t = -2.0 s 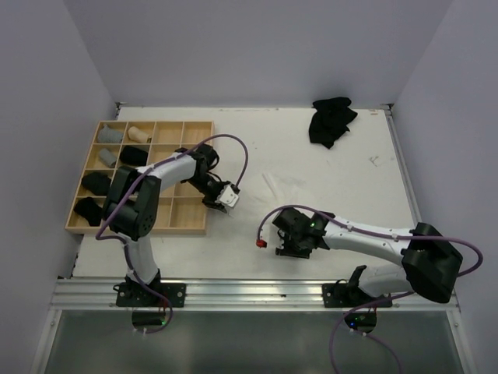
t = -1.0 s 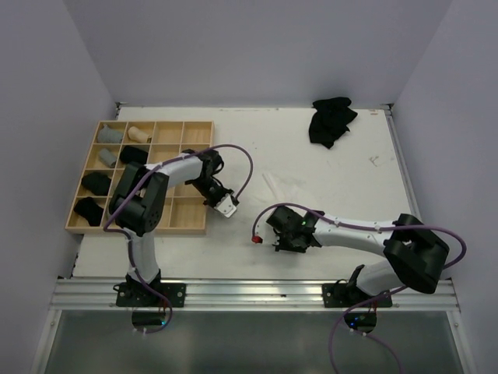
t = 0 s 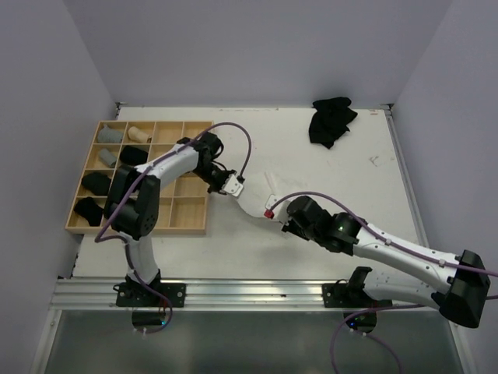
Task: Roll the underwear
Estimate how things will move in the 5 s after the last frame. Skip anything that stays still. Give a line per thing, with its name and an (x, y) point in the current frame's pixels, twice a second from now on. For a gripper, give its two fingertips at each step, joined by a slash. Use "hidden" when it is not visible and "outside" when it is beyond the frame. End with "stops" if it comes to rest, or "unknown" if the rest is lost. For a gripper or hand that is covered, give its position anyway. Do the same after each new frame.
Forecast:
white underwear: (274, 203) (270, 208) (281, 197) (282, 194) (281, 192) (278, 195) (275, 200) (271, 205) (275, 208) stops
robot's left gripper: (237, 197)/(237, 197) (234, 197)/(234, 197) (254, 160)/(254, 160) (240, 146)/(249, 155) (244, 184)/(247, 191) (237, 204)/(240, 210) (248, 184)/(252, 191) (242, 200)/(245, 205) (240, 192)/(245, 200) (240, 197)/(246, 204) (240, 197)/(245, 203)
robot's right gripper: (297, 221)/(297, 221) (302, 205)/(302, 205) (326, 182)/(326, 182) (321, 161)/(324, 161) (307, 195)/(308, 195) (303, 215)/(304, 215) (297, 203)/(297, 203) (293, 218)/(294, 218) (296, 189)/(298, 189) (304, 197)/(305, 197) (316, 197)/(316, 198)

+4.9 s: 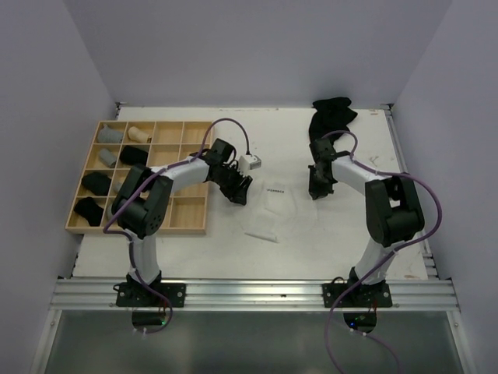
robot's left gripper: (240, 197)/(245, 203) (240, 197)/(246, 203) (240, 197)/(246, 203) (240, 197)/(246, 203) (240, 197)/(245, 203) (240, 197)/(245, 203) (240, 197)/(245, 203) (240, 197)/(245, 203) (240, 197)/(245, 203) (241, 197)/(245, 202) (246, 178)/(251, 184)
robot's right gripper: (314, 197)/(314, 197) (317, 193)/(319, 194) (309, 190)/(312, 190) (310, 190)/(310, 190) (311, 192)/(312, 192) (311, 194)/(312, 194) (311, 193)/(311, 193) (314, 192)/(314, 192) (321, 192)/(321, 192) (327, 201)/(327, 201) (327, 201)/(327, 201)

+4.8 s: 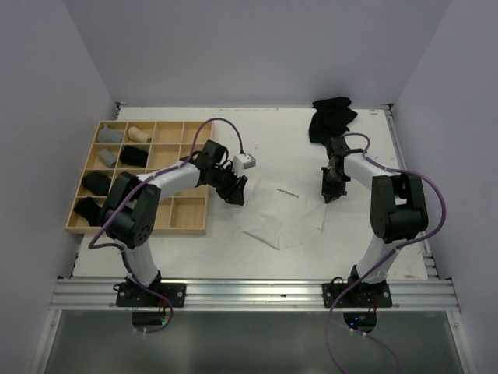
white underwear: (282, 211) (282, 211) (282, 211) (282, 210) (282, 210) (282, 207) (282, 208) (282, 208) (282, 208) (275, 204) (272, 203)
robot's left gripper: (239, 197)/(244, 203) (249, 174)/(253, 179) (250, 172)/(250, 173) (250, 173)/(254, 176) (255, 175)/(255, 175) (264, 160)/(264, 160) (269, 157)/(274, 165) (242, 163)/(248, 168) (241, 184)/(247, 189) (258, 173)/(258, 173) (259, 167)/(263, 172)
robot's right gripper: (327, 201)/(327, 201) (327, 201)/(327, 201) (328, 200)/(328, 200) (330, 200)/(330, 200) (329, 201)/(329, 201) (329, 211)/(329, 211) (325, 223)/(333, 228) (321, 202)/(325, 204) (317, 214)/(321, 215) (305, 227)/(308, 228) (293, 209)/(297, 210)

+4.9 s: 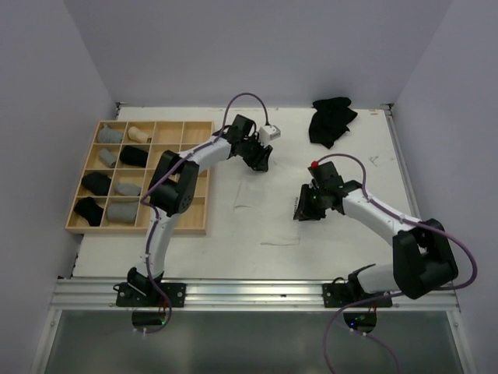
robot's left gripper: (263, 164)/(267, 169) (239, 173)/(241, 175) (241, 191)/(241, 191) (238, 192)/(238, 192) (243, 193)/(243, 193) (245, 195)/(245, 195) (251, 165)/(255, 172) (256, 161)/(261, 167) (244, 168)/(249, 173) (252, 167)/(257, 173) (260, 170)/(260, 170)
robot's right gripper: (294, 217)/(299, 218) (283, 196)/(287, 197) (285, 197)/(287, 198) (287, 201)/(288, 201) (284, 192)/(285, 193) (283, 200)/(284, 200) (293, 169)/(299, 171) (293, 166)/(301, 167) (293, 169)/(299, 168) (295, 170)/(297, 169) (296, 170)/(296, 170)

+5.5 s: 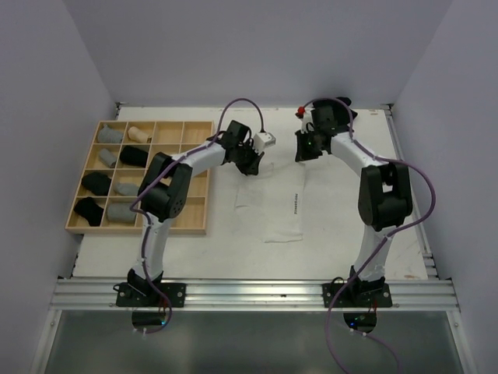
white underwear: (273, 201) (272, 204) (272, 205) (271, 215) (271, 221) (271, 223) stops
robot's left gripper: (258, 173)/(258, 173) (256, 176)/(256, 176) (253, 182)/(253, 182) (248, 195)/(248, 195) (245, 204)/(245, 204) (248, 217)/(248, 217) (250, 226)/(250, 226) (251, 231)/(251, 231) (251, 225)/(252, 232) (241, 205)/(244, 211) (242, 203)/(246, 209)
robot's right gripper: (297, 160)/(297, 160) (297, 168)/(297, 168) (297, 168)/(297, 168) (297, 184)/(297, 184) (295, 197)/(295, 197) (295, 203)/(295, 203) (298, 212)/(298, 212) (298, 217)/(298, 217) (296, 215)/(298, 214) (284, 217)/(286, 216) (275, 224)/(277, 223)

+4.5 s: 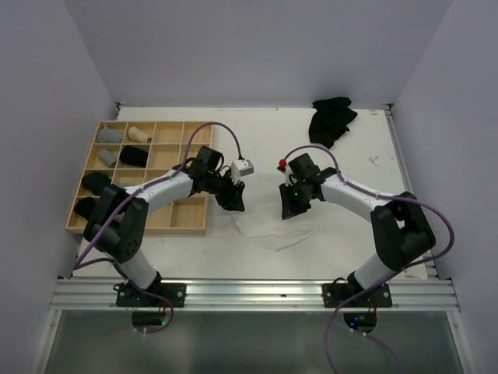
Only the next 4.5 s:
robot's left gripper: (242, 204)/(245, 210) (242, 203)/(246, 209) (246, 200)/(248, 204) (254, 214)/(254, 214) (254, 218)/(254, 218) (254, 218)/(254, 218) (254, 215)/(255, 218) (261, 228)/(261, 233) (270, 231)/(270, 235) (279, 248)/(279, 252)
robot's right gripper: (282, 217)/(285, 217) (275, 224)/(276, 224) (275, 219)/(277, 219) (274, 223)/(274, 223) (275, 229)/(275, 229) (280, 240)/(280, 240) (275, 214)/(275, 214) (273, 216)/(273, 216) (268, 217)/(268, 217) (266, 217)/(266, 217)

